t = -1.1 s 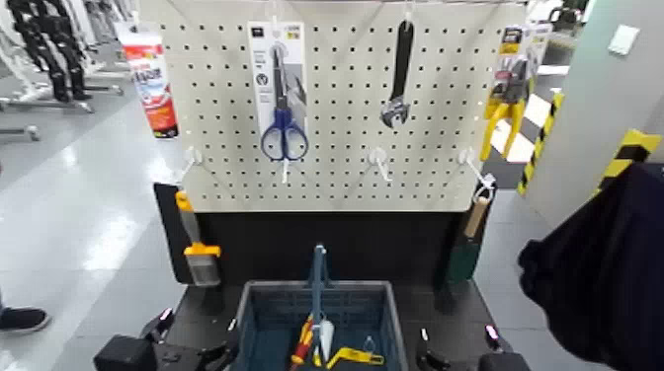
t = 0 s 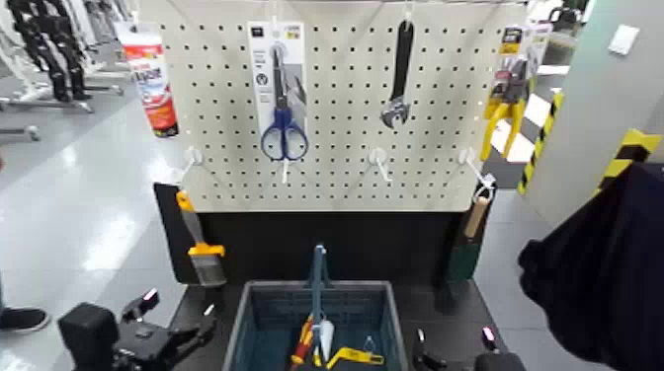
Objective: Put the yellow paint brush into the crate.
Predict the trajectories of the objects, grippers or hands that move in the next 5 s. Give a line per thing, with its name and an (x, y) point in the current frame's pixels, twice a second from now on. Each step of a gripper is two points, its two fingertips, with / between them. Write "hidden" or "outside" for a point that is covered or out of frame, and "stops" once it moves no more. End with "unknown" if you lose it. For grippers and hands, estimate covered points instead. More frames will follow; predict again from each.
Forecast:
yellow paint brush: (201, 246) (198, 246) (200, 246) (200, 246) (200, 246) (200, 246) (200, 244) (201, 241) (209, 237) (222, 231) (240, 233)
robot's left gripper: (158, 298)/(214, 313) (135, 272)/(184, 290) (130, 249)/(172, 268) (151, 234)/(186, 254) (172, 221)/(203, 242) (187, 220)/(206, 233) (196, 225)/(200, 228) (198, 223)/(202, 225) (202, 218)/(206, 221) (200, 210)/(204, 213) (234, 209)/(238, 212)
robot's right gripper: (420, 340)/(485, 336) (418, 340)/(482, 336) (414, 338)/(478, 334) (411, 338)/(474, 333) (409, 339)/(472, 334) stops

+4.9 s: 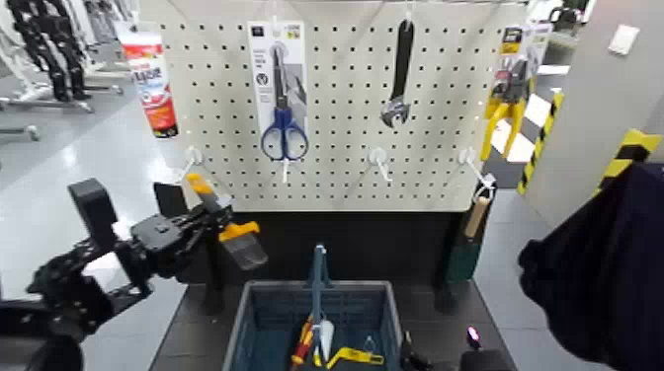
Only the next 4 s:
yellow paint brush: (231, 227) (276, 259) (290, 295) (295, 314) (298, 329) (293, 334) (287, 354) stops
robot's left gripper: (223, 207)/(227, 210) (268, 238)/(271, 240) (284, 278)/(287, 280) (296, 309)/(299, 311) (293, 308)/(306, 315) (272, 293)/(303, 311) (246, 270)/(286, 290) (195, 275)/(251, 292) (165, 312)/(232, 320)

